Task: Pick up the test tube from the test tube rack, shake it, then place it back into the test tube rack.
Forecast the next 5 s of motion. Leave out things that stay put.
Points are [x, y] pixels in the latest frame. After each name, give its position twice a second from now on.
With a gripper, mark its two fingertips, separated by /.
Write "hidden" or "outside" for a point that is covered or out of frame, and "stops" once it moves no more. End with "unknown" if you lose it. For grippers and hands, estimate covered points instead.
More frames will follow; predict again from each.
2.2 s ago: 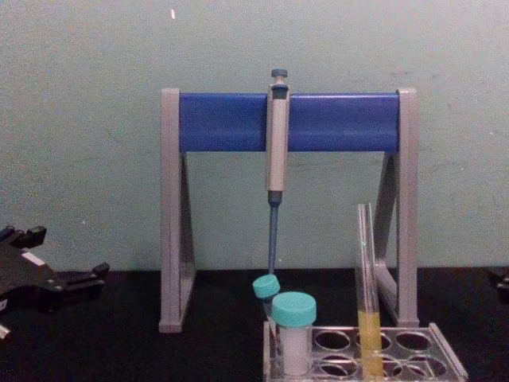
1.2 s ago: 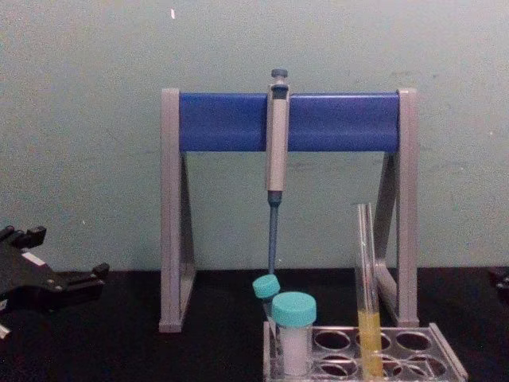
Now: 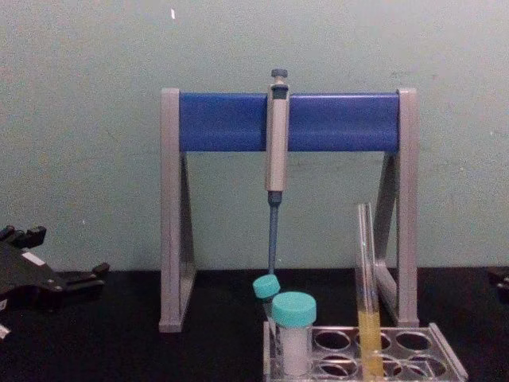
robot's right gripper: [495, 273]/outside [494, 275]/outside [466, 281]/outside [420, 276]/[471, 252] [382, 278]/[424, 255] [347, 281]/[387, 259] [336, 282]/[376, 259] [337, 281]/[376, 258] [345, 275]/[367, 262] [354, 271]/[363, 266] [354, 271]/[364, 265]

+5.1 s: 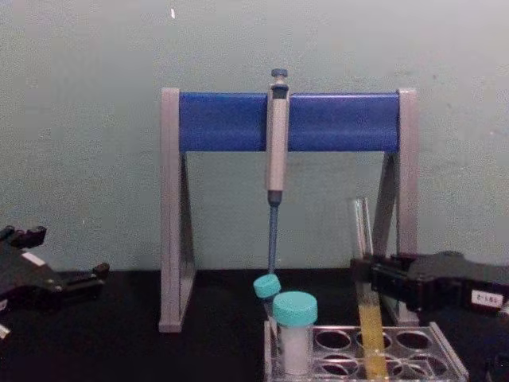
glass test tube with yellow liquid: [367, 293] [380, 263] [386, 225] [379, 194] [384, 199] [410, 214] [417, 216] [410, 209] [403, 201] [413, 212] [379, 211]
robot's right gripper: [355, 266]/[365, 260] [373, 243]/[383, 237] [381, 191]/[392, 186] [371, 165]/[382, 159] [369, 166]/[380, 161] [414, 177]/[426, 171] [386, 193]/[397, 187] [358, 172]/[369, 167] [380, 167]/[391, 162] [409, 181]/[421, 175] [371, 182]/[382, 177]

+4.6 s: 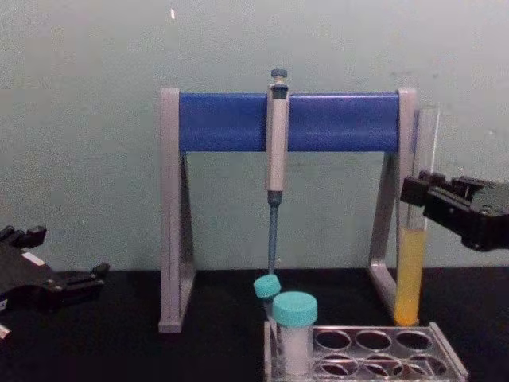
glass test tube with yellow liquid: [417, 216] [370, 210] [375, 189] [393, 194] [411, 200] [399, 203] [366, 205] [361, 203] [374, 200] [388, 197] [392, 198]
robot's right gripper: [408, 185]/[420, 180] [362, 178]/[373, 173] [368, 160]/[379, 156] [380, 161]/[392, 157] [398, 165]/[409, 160] [407, 190]/[419, 184] [352, 185]/[364, 180] [357, 168]/[368, 163] [381, 167]/[393, 163] stops

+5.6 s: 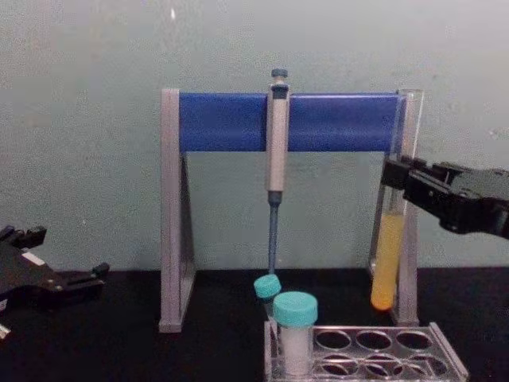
glass test tube with yellow liquid: [396, 200] [397, 223] [393, 236] [388, 251] [385, 276] [382, 293] [379, 300] [376, 299] [373, 298] stops
robot's right gripper: [390, 169]/[402, 165] [391, 195]/[403, 190] [385, 203]/[397, 198] [382, 222]/[393, 217] [378, 247]/[390, 242] [376, 267]/[388, 262] [373, 278]/[385, 272] [373, 278]/[385, 272] [359, 283]/[393, 267] [353, 288]/[402, 263] [392, 296]/[441, 266]

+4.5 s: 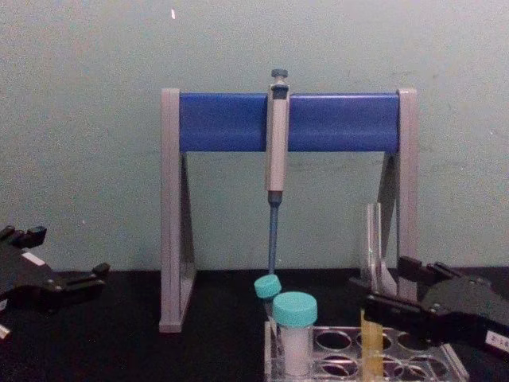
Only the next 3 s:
robot's right gripper: [353, 288]/[402, 263] [392, 296]/[441, 266] [491, 294]/outside [474, 342]/outside [467, 355]/outside stops

